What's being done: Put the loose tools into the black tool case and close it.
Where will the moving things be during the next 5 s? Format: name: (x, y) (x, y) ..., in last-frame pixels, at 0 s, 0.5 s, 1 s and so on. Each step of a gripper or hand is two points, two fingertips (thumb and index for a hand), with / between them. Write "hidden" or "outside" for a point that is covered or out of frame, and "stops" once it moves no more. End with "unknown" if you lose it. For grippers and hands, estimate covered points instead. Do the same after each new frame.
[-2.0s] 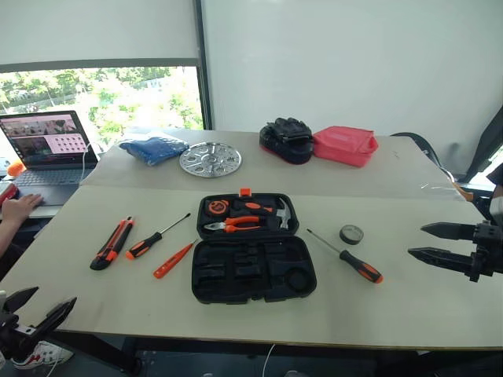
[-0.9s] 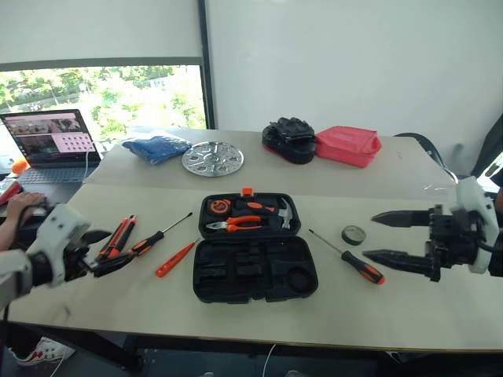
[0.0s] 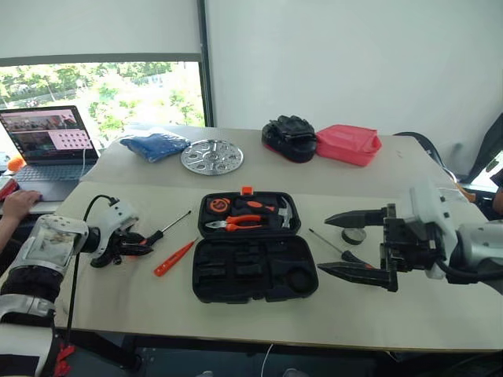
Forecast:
black and orange screwdriver: (154, 239) (159, 230) (231, 203) (244, 247) (246, 244) (246, 243) (246, 243) (248, 244) (251, 244) (246, 245) (241, 245)
orange and black utility knife: (112, 243) (112, 243) (116, 240) (113, 240) (113, 240) hidden hidden (118, 238) (122, 237) (117, 240) (111, 243)
left gripper: (145, 238)/(154, 250) (146, 233)/(152, 240) (212, 210)/(216, 218) (224, 246)/(223, 254) (229, 244)/(228, 251) (237, 226)/(238, 242) (241, 236)/(240, 239) (246, 244)/(244, 246) (247, 216)/(246, 227) (250, 175)/(249, 204) (256, 183)/(250, 217)
right gripper: (324, 221)/(317, 265) (325, 225)/(317, 268) (330, 225)/(322, 267) (331, 229)/(319, 271) (333, 232)/(321, 272) (334, 231)/(320, 270) (337, 233)/(321, 271) (337, 234)/(321, 271) (369, 246)/(350, 277) (420, 261)/(398, 284) (409, 260)/(390, 279)
person's hand: (8, 196)/(25, 190) (9, 195)/(26, 188) (9, 194)/(29, 187) (5, 196)/(25, 188) (6, 195)/(24, 187) (7, 195)/(24, 187) (7, 196)/(25, 189) (12, 195)/(32, 189) (17, 192)/(36, 187) (11, 195)/(27, 189) (3, 200)/(16, 192)

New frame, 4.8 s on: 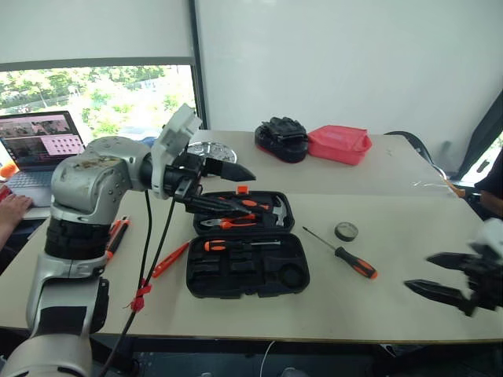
black and orange screwdriver: (344, 254) (348, 256) (354, 242) (293, 231) (264, 244) (259, 249) stops
left gripper: (256, 178)/(252, 212) (255, 189)/(247, 226) (226, 201)/(221, 236) (199, 220)/(193, 256) (196, 223)/(191, 261) (200, 220)/(195, 258) (202, 218)/(198, 256) (204, 218)/(200, 256) (204, 217)/(200, 255) (194, 223)/(196, 258) (125, 257)/(139, 285)
right gripper: (425, 258)/(403, 283) (386, 261)/(371, 274) (372, 252)/(362, 259) (314, 232)/(310, 241) (287, 238)/(286, 248) (281, 241)/(282, 258) (272, 244)/(272, 258) (258, 248)/(259, 251) (254, 249)/(255, 252) (255, 213)/(256, 217) (270, 215)/(270, 219)
person's hand: (2, 202)/(14, 194) (6, 198)/(20, 190) (12, 187)/(26, 180) (8, 179)/(22, 172) (3, 191)/(12, 184) outside outside (1, 200)/(8, 193) outside outside outside

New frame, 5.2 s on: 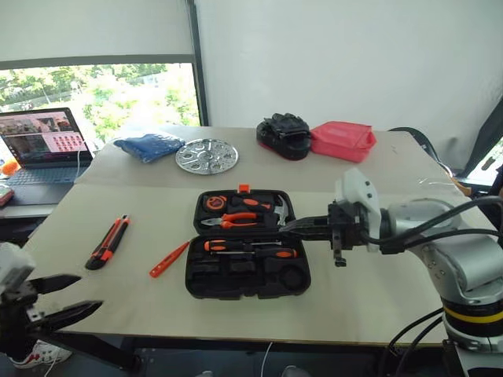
orange voltage tester pen: (169, 259) (169, 259) (170, 259) (173, 256) (165, 248) (218, 233) (232, 244) (239, 248) (229, 258) stops
left gripper: (82, 277)/(103, 302) (126, 247)/(146, 272) (149, 239)/(168, 260) (166, 244)/(178, 258) (161, 246)/(167, 252) (207, 230)/(207, 240) (222, 240)/(222, 249) (234, 243)/(233, 251) (224, 254)/(223, 263) (222, 255)/(222, 264) (214, 249)/(215, 265)
right gripper: (279, 229)/(280, 232) (284, 219)/(278, 254) (284, 218)/(276, 261) (285, 215)/(274, 258) (297, 232)/(288, 276) (314, 263)/(310, 310) (313, 263)/(307, 309) (310, 260)/(304, 306) (310, 254)/(303, 298) (310, 248)/(299, 290) (310, 251)/(299, 292)

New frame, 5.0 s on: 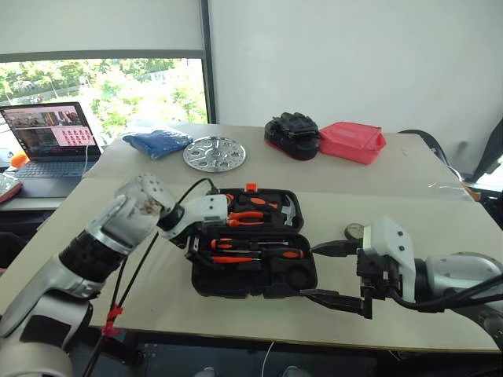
left gripper: (214, 249)/(215, 265) (233, 242)/(232, 246) (230, 254)/(228, 257) (231, 259)/(229, 262) (229, 254)/(226, 257) (231, 245)/(228, 248) (232, 250)/(229, 253) (233, 254)/(230, 258) (230, 256)/(228, 259) (225, 250)/(222, 253) (207, 239)/(206, 243)

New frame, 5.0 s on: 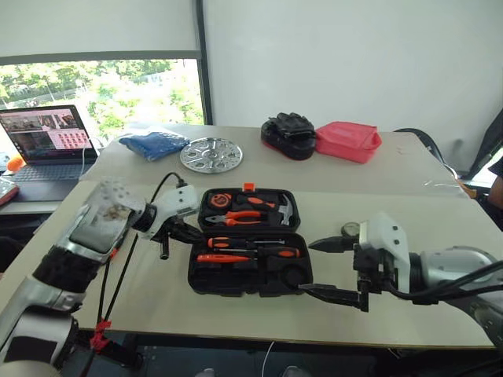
orange and black utility knife: (110, 240) hidden hidden hidden hidden (110, 240) (110, 240) (110, 240) (110, 240) (110, 240) (221, 205)
left gripper: (207, 239)/(206, 243) (213, 244)/(211, 247) (218, 249)/(216, 252) (223, 255)/(221, 258) (225, 257)/(222, 260) (151, 247)/(160, 254) (78, 262)/(100, 275) (99, 249)/(116, 260) (120, 236)/(131, 245) (111, 239)/(120, 246) (211, 205)/(214, 221)
right gripper: (308, 246)/(298, 287) (307, 246)/(297, 286) (305, 246)/(296, 285) (303, 246)/(294, 284) (303, 244)/(293, 283) (300, 229)/(292, 267) (290, 218)/(286, 257) (287, 224)/(281, 264) (284, 229)/(277, 271) (292, 227)/(284, 268) (299, 247)/(292, 288)

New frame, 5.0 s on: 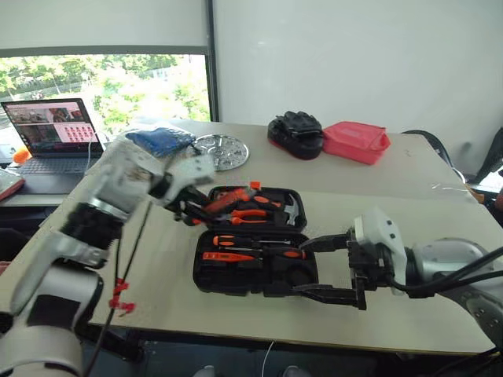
black and orange screwdriver: (249, 241) (244, 243) (244, 243) (244, 243) (244, 243) (244, 243) (244, 243) (244, 246) (244, 249) stops
black and orange screwdriver: (266, 251) (262, 252) (262, 252) (262, 252) (262, 252) (262, 252) (262, 252) (261, 255) (260, 258) stops
orange voltage tester pen: (231, 257) (226, 258) (226, 258) (226, 258) (226, 258) (226, 258) (226, 258) (226, 261) (225, 265) stops
orange and black utility knife: (221, 205) (247, 267) (242, 276) (241, 278) (241, 280) (241, 280) (240, 280) (239, 283) stops
left gripper: (211, 205)/(214, 221) (232, 263)/(233, 276) (228, 271)/(228, 286) (226, 271)/(227, 286) (239, 265)/(236, 270) (237, 276)/(233, 280) (235, 276)/(232, 280) (235, 279)/(232, 282) (234, 282)/(231, 285) (234, 283)/(231, 286) (230, 281)/(227, 285)
right gripper: (299, 247)/(292, 288) (307, 251)/(298, 294) stops

